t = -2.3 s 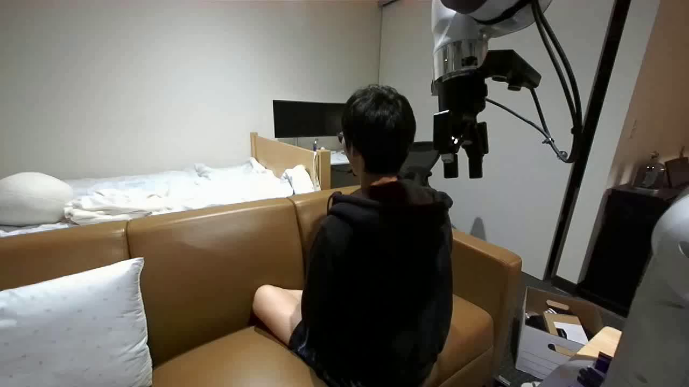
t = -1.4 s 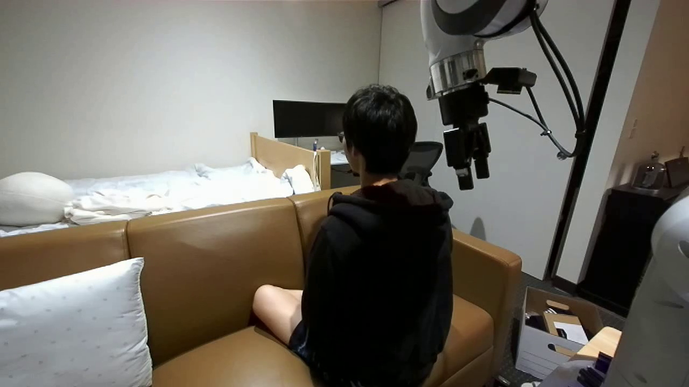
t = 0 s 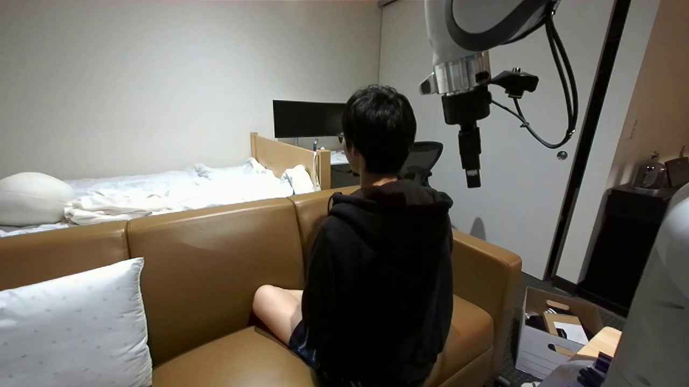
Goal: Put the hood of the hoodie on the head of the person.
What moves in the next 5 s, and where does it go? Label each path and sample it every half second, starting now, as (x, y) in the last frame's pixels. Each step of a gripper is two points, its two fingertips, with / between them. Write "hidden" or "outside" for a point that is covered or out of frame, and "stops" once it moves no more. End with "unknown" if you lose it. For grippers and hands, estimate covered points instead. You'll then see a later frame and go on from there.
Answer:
gripper: (476, 170)/(475, 186) (481, 176)/(492, 194) (484, 183)/(501, 201) (479, 182)/(494, 200) (462, 188)/(473, 208) (459, 195)/(469, 215) (452, 187)/(461, 208) (439, 183)/(447, 204) (435, 187)/(443, 207) stops

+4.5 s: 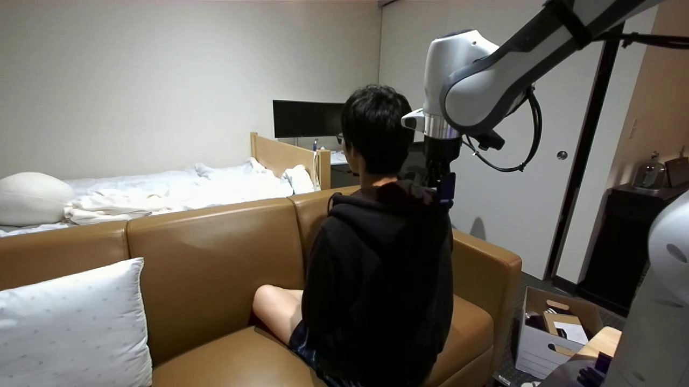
black hoodie hood: (394, 213) (394, 213) (394, 213) (394, 213) (394, 213) (398, 211) (410, 199) (421, 184) (424, 167) (422, 160) (419, 158)
gripper: (433, 188)/(441, 208) (433, 190)/(441, 211) (434, 198)/(441, 214) (436, 205)/(439, 212) (437, 208)/(438, 209) (444, 204)/(445, 205) (459, 171)/(459, 172) (463, 142)/(463, 143) (459, 116)/(460, 117) (450, 106)/(450, 107) (447, 106)/(447, 107)

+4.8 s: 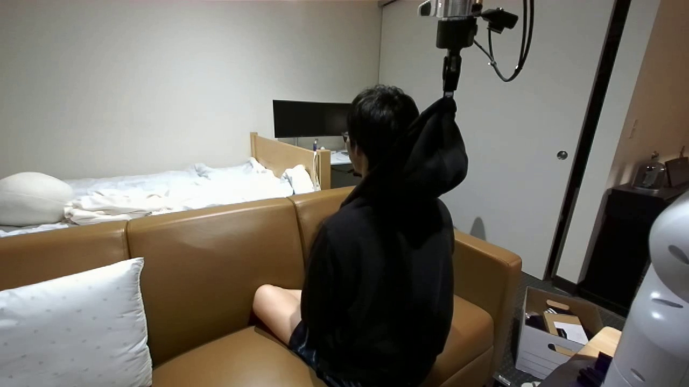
black hoodie hood: (420, 158) (419, 159) (418, 160) (415, 160) (414, 152) (412, 143) (406, 135) (393, 134) (386, 134) (386, 135) (388, 139)
gripper: (448, 106)/(448, 106) (447, 109)/(447, 109) (446, 110)/(447, 110) (438, 112)/(438, 113) (427, 94)/(427, 95) (427, 77)/(427, 78) (416, 66)/(416, 67) (395, 68)/(394, 69) (387, 66)/(386, 67) (387, 71)/(386, 72) (392, 82)/(392, 82)

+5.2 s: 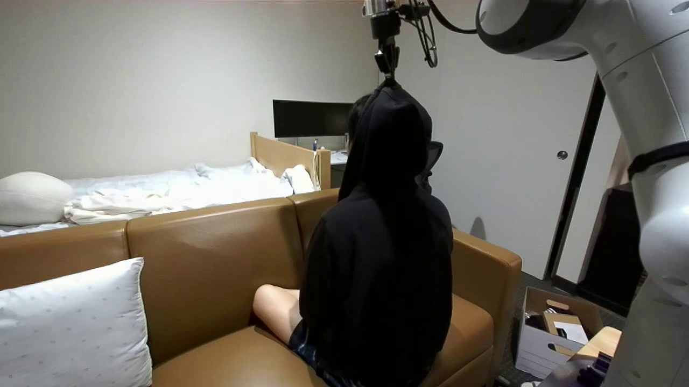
gripper: (392, 85)/(391, 86) (390, 77)/(389, 78) (390, 73)/(389, 74) (394, 80)/(393, 81) (401, 87)/(400, 87) (401, 84)/(400, 85) (402, 94)/(401, 94) (408, 111)/(407, 112) (415, 117)/(413, 118) stops

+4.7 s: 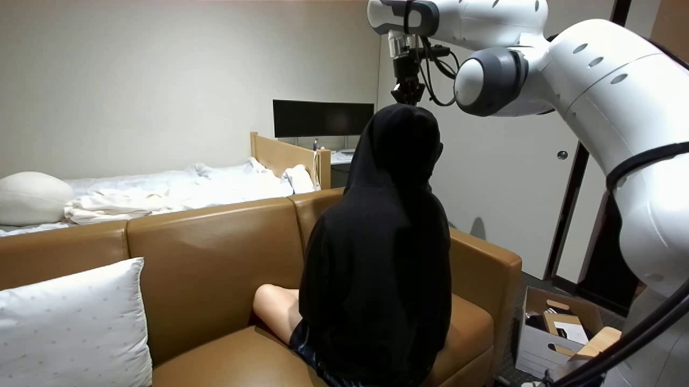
black hoodie hood: (395, 151) (392, 149) (388, 148) (385, 147) (383, 146) (381, 145) stops
gripper: (413, 118)/(412, 118) (422, 115)/(411, 118) (431, 107)/(410, 112) (439, 95)/(416, 98) (440, 84)/(416, 85) (433, 71)/(408, 71) (423, 68)/(397, 67) (424, 63)/(397, 62) (423, 66)/(396, 64) (423, 67)/(396, 65) (412, 66)/(385, 63)

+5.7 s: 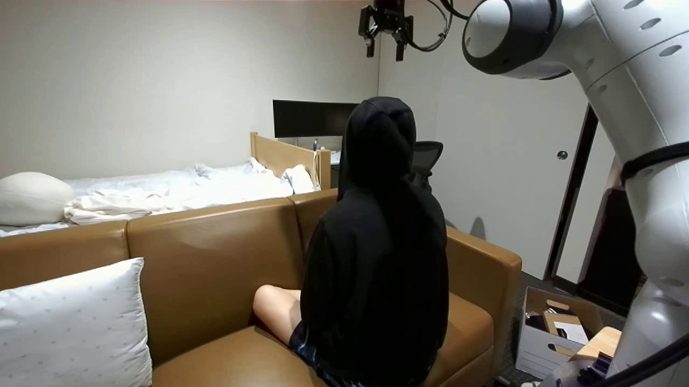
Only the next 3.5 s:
gripper: (400, 61)/(372, 58) (396, 56)/(368, 51) (393, 60)/(366, 54) (391, 61)/(364, 56) (380, 62)/(354, 56) (358, 74)/(334, 67) (348, 79)/(328, 70) (343, 94)/(323, 87)

